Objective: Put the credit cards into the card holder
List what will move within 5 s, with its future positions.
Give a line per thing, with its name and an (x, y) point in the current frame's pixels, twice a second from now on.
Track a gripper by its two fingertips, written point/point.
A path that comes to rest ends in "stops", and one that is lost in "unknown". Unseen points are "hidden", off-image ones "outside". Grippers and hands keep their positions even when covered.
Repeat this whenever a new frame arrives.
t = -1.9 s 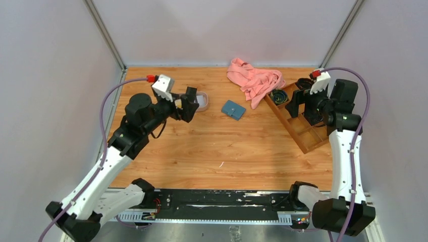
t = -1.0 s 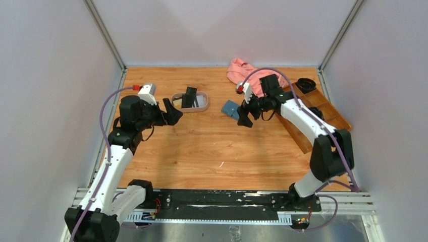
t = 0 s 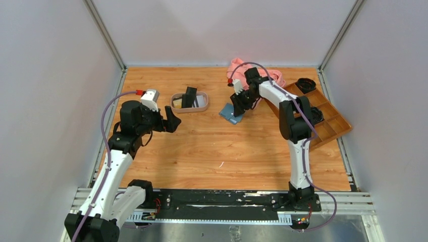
blue card holder: (231, 114) (230, 140) (230, 159) (230, 161) (229, 162) (229, 162) (227, 161) (229, 157) (230, 154) stops
robot's left gripper: (163, 117)/(180, 120) (201, 138)/(211, 144) (224, 157)/(228, 165) (227, 155)/(232, 159) (228, 156)/(232, 159) (229, 156)/(232, 158) (223, 158)/(223, 158) (215, 163)/(216, 163) (205, 158)/(217, 167) (194, 140)/(209, 147) (202, 132)/(216, 138)
robot's right gripper: (235, 116)/(239, 112) (237, 145)/(238, 144) (233, 156)/(233, 155) (233, 158)/(233, 157) (232, 159)/(233, 158) (233, 159)/(233, 158) (231, 157)/(232, 157) (234, 153)/(234, 152) (238, 149)/(241, 142) (248, 132)/(252, 117) (250, 157)/(250, 140)

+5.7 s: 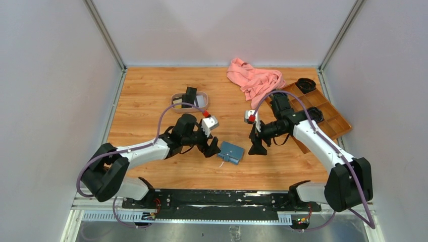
blue card holder: (231, 152) (231, 152) (231, 153) (233, 153) (235, 154) (235, 150) (233, 147) (231, 147) (230, 146) (231, 138) (234, 134)
robot's left gripper: (213, 138)/(221, 151) (216, 139)/(219, 157) (220, 142)/(221, 156) (224, 146)/(225, 152) (228, 147)/(228, 147) (228, 149)/(228, 149) (223, 145)/(223, 145) (221, 145)/(221, 145) (220, 142)/(220, 142) (211, 130)/(218, 135) (214, 132)/(222, 133)
robot's right gripper: (249, 153)/(249, 138) (248, 154)/(249, 140) (248, 154)/(249, 140) (248, 154)/(249, 140) (249, 154)/(250, 140) (248, 150)/(250, 137) (243, 142)/(243, 128) (236, 135)/(233, 122) (230, 136)/(229, 135) (236, 130)/(236, 130) (240, 129)/(240, 129)

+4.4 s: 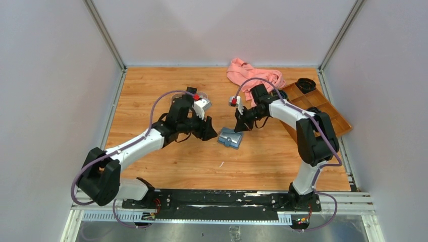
blue card holder: (230, 138) (235, 133) (231, 138) (233, 138) (232, 146) (227, 148) (218, 147) (213, 143) stops
robot's left gripper: (211, 130)/(217, 134) (213, 133)/(221, 134) (220, 130)/(227, 132) (210, 127)/(218, 142) (222, 132)/(225, 147) (228, 140)/(228, 140) (207, 146)/(207, 146) (204, 139)/(204, 139) (204, 141)/(204, 141) stops
robot's right gripper: (235, 131)/(235, 131) (240, 128)/(240, 128) (237, 127)/(237, 127) (237, 126)/(237, 126) (234, 138)/(234, 138) (237, 139)/(236, 132) (240, 141)/(242, 138) (226, 142)/(227, 141) (218, 146)/(221, 146) (220, 144)/(225, 144) (218, 146)/(222, 146)

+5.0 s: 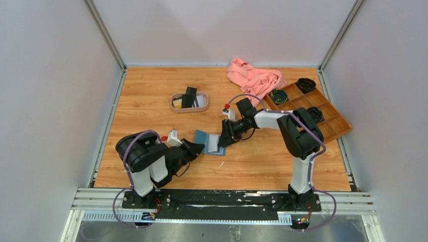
robot's left gripper: (204, 144)/(204, 144) (207, 146)/(207, 146) (208, 147)/(209, 146) (202, 144)/(206, 143) (195, 140)/(199, 140) (215, 145)/(216, 146) (207, 148)/(207, 148) stops
robot's right gripper: (218, 146)/(222, 146) (216, 145)/(219, 146) (213, 142)/(216, 143) (209, 138)/(212, 140) (205, 139)/(207, 140) (203, 140)/(206, 142) (210, 134)/(213, 133) (218, 144)/(219, 139) (218, 148)/(222, 145) stops

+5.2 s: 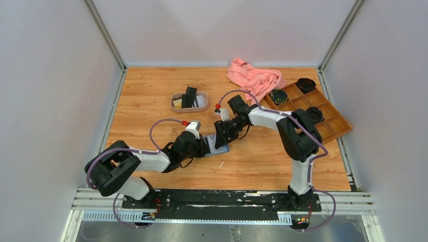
robot's left gripper: (209, 147)/(209, 147) (210, 148)/(210, 148) (210, 148)/(210, 148) (210, 148)/(210, 148) (211, 148)/(211, 148) (203, 150)/(207, 150) (195, 147)/(198, 147) (188, 146)/(191, 146) (198, 145)/(201, 144) (205, 144)/(208, 143) (206, 145)/(209, 145)
robot's right gripper: (215, 148)/(222, 146) (212, 144)/(217, 144) (216, 143)/(223, 142) (215, 142)/(221, 142) (210, 140)/(214, 142) (206, 141)/(209, 143) (200, 145)/(203, 147) (203, 147)/(205, 147) (214, 151)/(218, 148) stops

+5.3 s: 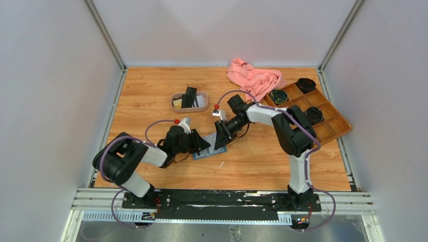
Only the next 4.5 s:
robot's left gripper: (207, 145)/(210, 144) (204, 145)/(209, 142) (195, 139)/(201, 136) (185, 139)/(190, 137) (183, 130)/(195, 131) (179, 114)/(191, 113) (178, 84)/(195, 85) (181, 76)/(192, 79) (187, 86)/(193, 86) (187, 86)/(190, 85)
robot's right gripper: (215, 149)/(219, 148) (210, 144)/(213, 145) (201, 143)/(203, 144) (198, 147)/(201, 148) (213, 140)/(213, 133) (232, 130)/(234, 122) (234, 130)/(236, 122) (234, 130)/(235, 124) stops

